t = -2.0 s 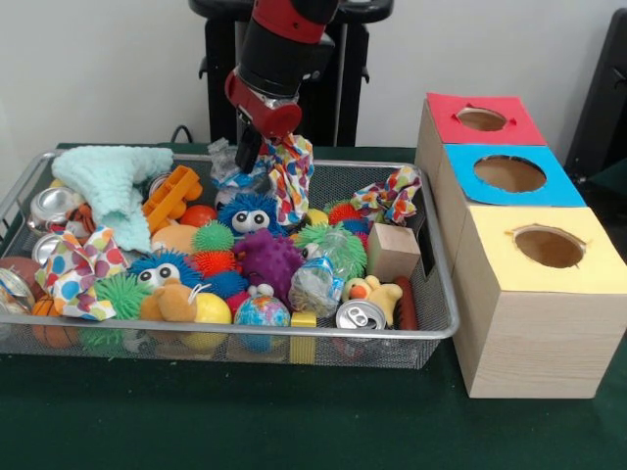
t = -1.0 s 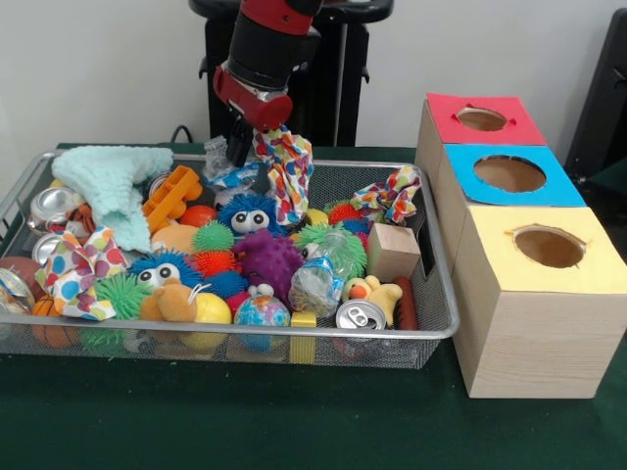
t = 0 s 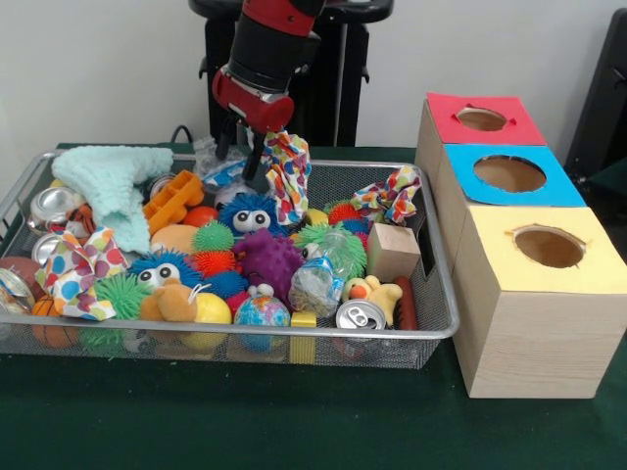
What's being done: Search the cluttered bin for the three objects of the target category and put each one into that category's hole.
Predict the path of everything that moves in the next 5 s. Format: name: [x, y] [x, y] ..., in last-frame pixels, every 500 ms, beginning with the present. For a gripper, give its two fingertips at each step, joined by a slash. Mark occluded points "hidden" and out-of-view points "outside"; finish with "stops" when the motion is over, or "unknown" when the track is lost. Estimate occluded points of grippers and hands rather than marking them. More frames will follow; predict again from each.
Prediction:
crushed clear plastic bottle: [223, 167] [222, 168] [225, 168] [236, 166] stops
crumpled polka-dot paper: [287, 175] [287, 175] [288, 174] [292, 170] [296, 169] [303, 170] [302, 165] [297, 159] stops
gripper: [240, 171]/[220, 156] [241, 172]/[221, 158] [241, 173]/[221, 158] [263, 163]/[242, 150] [271, 158]/[250, 146] [279, 160]/[259, 147] [283, 144]/[263, 130] [278, 119]/[259, 104] [227, 135]/[209, 120] [216, 156]/[198, 141] [231, 157]/[212, 144]

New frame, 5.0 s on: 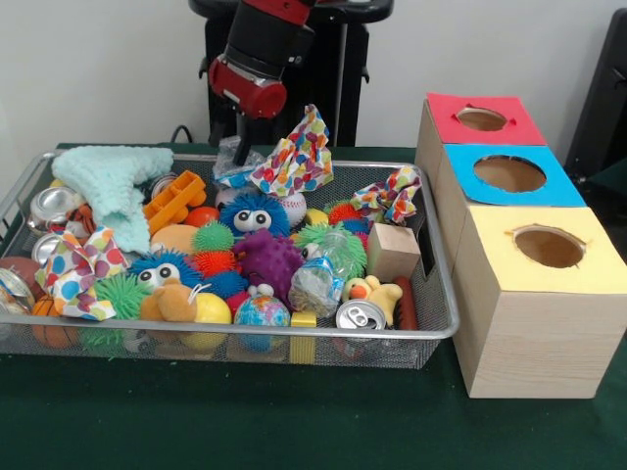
crushed clear plastic bottle: [239, 166] [240, 167] [240, 167] [242, 167] [243, 164] [250, 157] [252, 152] [254, 143] [258, 138] [262, 137] [266, 137]
gripper: [232, 157]/[213, 144] [239, 159]/[220, 146] [240, 159]/[222, 146] [242, 156]/[229, 148] [247, 150]/[236, 143] [259, 136]/[253, 133] [261, 128]/[255, 125] [262, 117]/[256, 114] [266, 112]/[260, 108] [272, 112]/[267, 109] [274, 112]/[269, 109]

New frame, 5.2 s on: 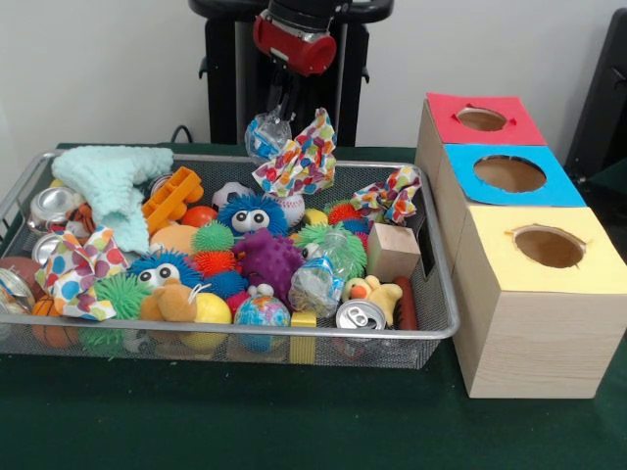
crushed clear plastic bottle: [267, 137] [281, 130] [278, 120] [271, 111] [286, 110] [320, 111] [362, 118] [410, 129] [459, 143] [448, 153] [421, 165]
crumpled polka-dot paper: [300, 161] [304, 162] [323, 173] [335, 182] stops
gripper: [274, 112]/[269, 109] [281, 110]/[277, 107] [293, 98]/[289, 96] [282, 85]/[278, 82] [280, 77]/[276, 75] [308, 76]/[305, 74] [346, 76]/[343, 74] [386, 84]/[383, 83] [447, 96]/[446, 96] [478, 110]/[478, 110] [504, 123]/[504, 123]

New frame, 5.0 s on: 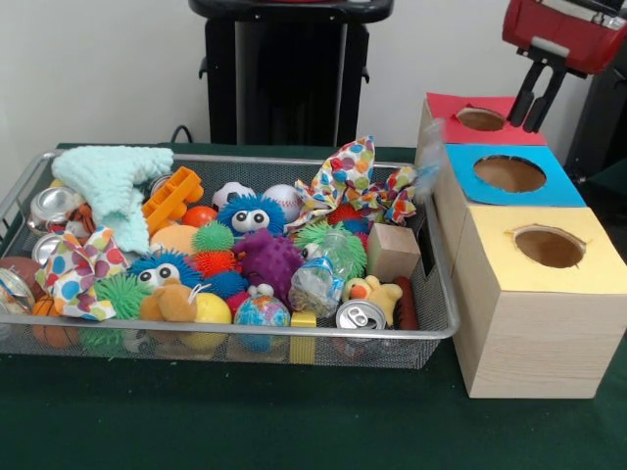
crushed clear plastic bottle: [428, 162] [358, 199] [351, 203] stops
gripper: [517, 125]/[517, 125] [517, 128]/[517, 128] [488, 129]/[488, 129] [409, 125]/[409, 125] [382, 137]/[358, 125] [377, 159]/[349, 142] [369, 182]/[343, 167] [372, 190]/[347, 174] [361, 195]/[337, 179] [359, 195]/[336, 179] [362, 188]/[339, 171]

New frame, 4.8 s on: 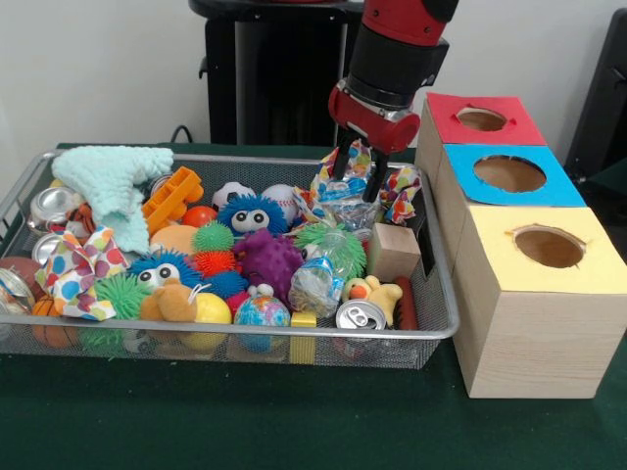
crushed clear plastic bottle: [350, 205] [351, 204] [351, 204] [351, 205] [352, 205] [358, 206] [365, 206] [367, 207] [370, 209] [380, 189] [397, 160]
gripper: [359, 194]/[336, 177] [366, 177]/[342, 160] [364, 170]/[340, 153] [347, 188]/[324, 171] [340, 196]/[318, 179] [360, 197]/[338, 181] [368, 200]/[345, 186] [367, 199]/[349, 187] [362, 191]/[358, 189] [369, 169]/[365, 167] [387, 135]/[383, 133]

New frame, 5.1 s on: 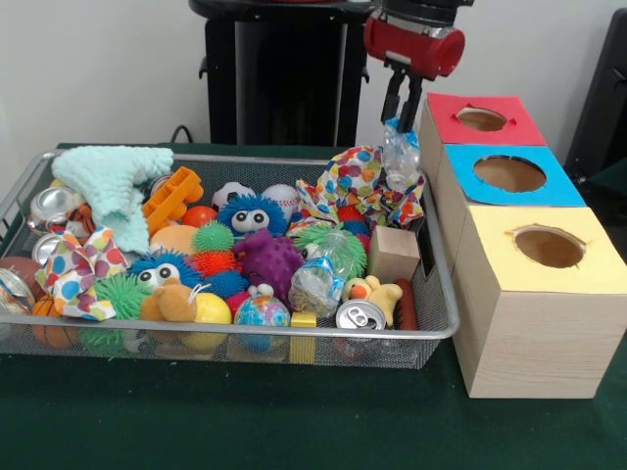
crushed clear plastic bottle: [401, 154] [429, 137] [439, 138] [434, 141] [438, 142] [451, 136] [466, 126] [486, 114] [494, 112] [491, 118] [487, 136]
gripper: [388, 132]/[384, 131] [415, 110]/[411, 108] [436, 110]/[431, 108] [426, 113]/[422, 111] [432, 115]/[428, 113] [452, 110]/[448, 108] [459, 102]/[455, 99] [485, 84]/[480, 81] [495, 81]/[490, 79] [492, 84]/[488, 82] [483, 98]/[478, 96]

